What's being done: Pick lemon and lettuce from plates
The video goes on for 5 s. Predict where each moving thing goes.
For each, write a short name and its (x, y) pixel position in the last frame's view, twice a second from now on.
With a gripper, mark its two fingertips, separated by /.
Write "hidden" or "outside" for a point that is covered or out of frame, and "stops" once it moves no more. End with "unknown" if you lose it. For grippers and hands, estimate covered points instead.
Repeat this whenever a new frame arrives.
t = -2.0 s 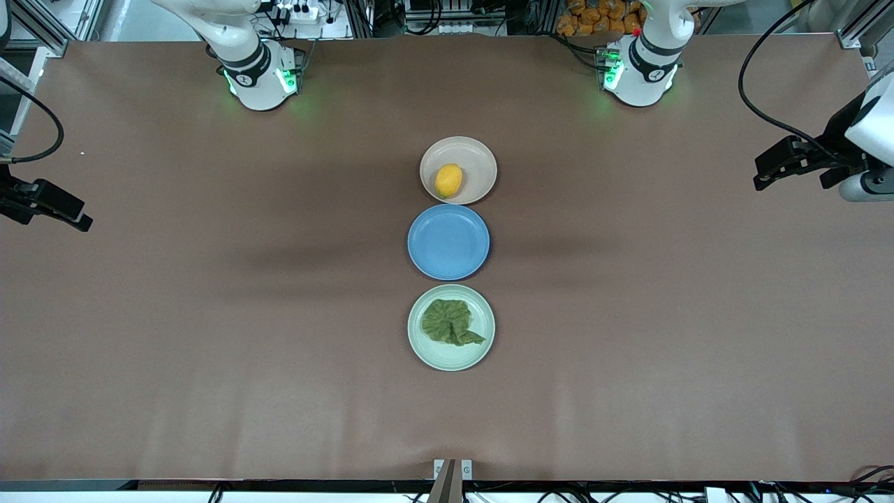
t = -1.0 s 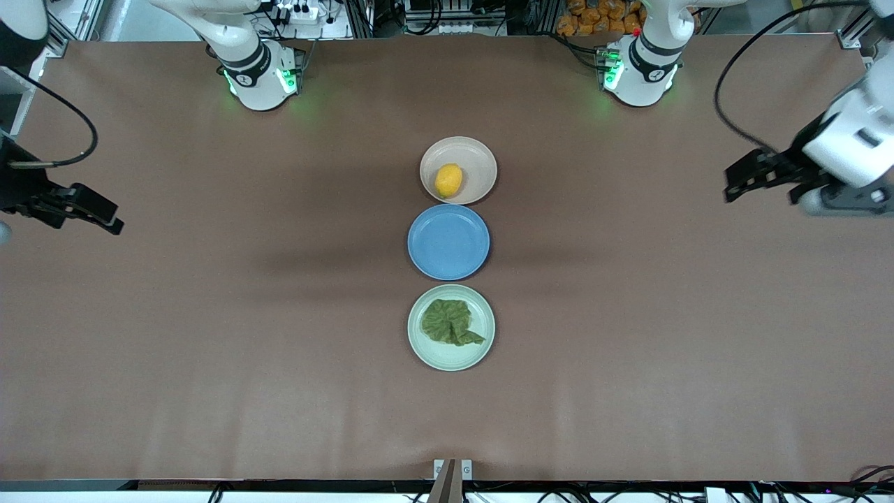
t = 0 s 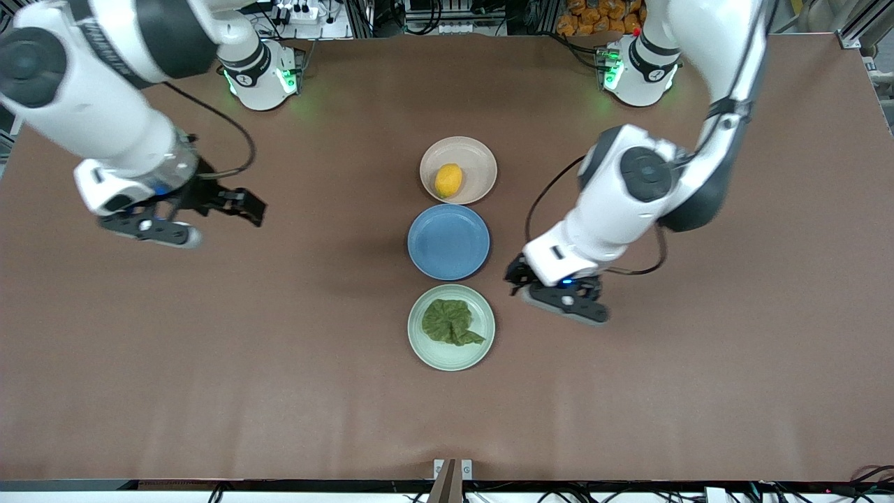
yellow lemon: (448, 180) (448, 180) (448, 180) (448, 180) (448, 180) (447, 182) (447, 183) (447, 187) (396, 212) (337, 241) (280, 267)
green lettuce leaf: (451, 323) (451, 323) (451, 323) (451, 323) (451, 323) (451, 329) (462, 338) (546, 353) (591, 351) (627, 346) (660, 341)
robot's left gripper: (515, 292)/(560, 308) (461, 314)/(498, 335) (449, 316)/(481, 337) (444, 313)/(473, 333) (446, 320)/(467, 335) (455, 329)/(456, 331) (464, 336)/(465, 337) (544, 341)/(545, 342) (655, 353)/(656, 353) (671, 342)/(672, 343) (657, 341)/(677, 346)
robot's right gripper: (208, 212)/(257, 221) (332, 194)/(375, 202) (409, 180)/(447, 187) (427, 181)/(463, 186) (431, 180)/(465, 185) (432, 176)/(465, 181) (438, 178)/(461, 182) (437, 181)/(460, 185) (417, 190)/(442, 195) (346, 241)/(372, 245) (264, 265)/(291, 266)

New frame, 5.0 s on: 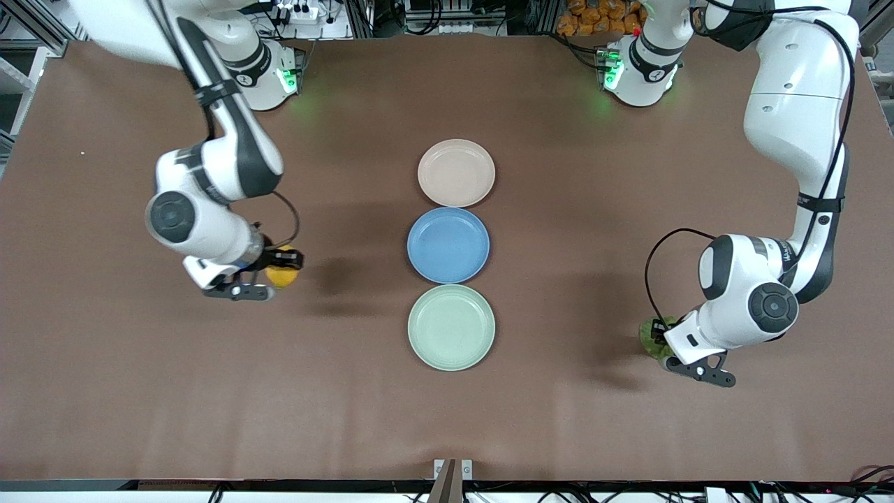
yellow lemon: (282, 267) (257, 264) (270, 262) stops
robot's left gripper: (658, 341)/(675, 346) (659, 343)/(701, 355) (683, 319)/(732, 331) (714, 281)/(769, 291) (746, 235)/(807, 238) (759, 208)/(823, 211) (760, 193)/(823, 194) (757, 188)/(820, 190) stops
robot's right gripper: (270, 264)/(297, 266) (245, 261)/(270, 262) (251, 261)/(279, 262) (240, 260)/(276, 262) (192, 249)/(231, 253) (129, 246)/(172, 249) (71, 230)/(124, 232) (59, 220)/(115, 222) (49, 220)/(106, 222) (47, 207)/(106, 209) (46, 207)/(105, 208)

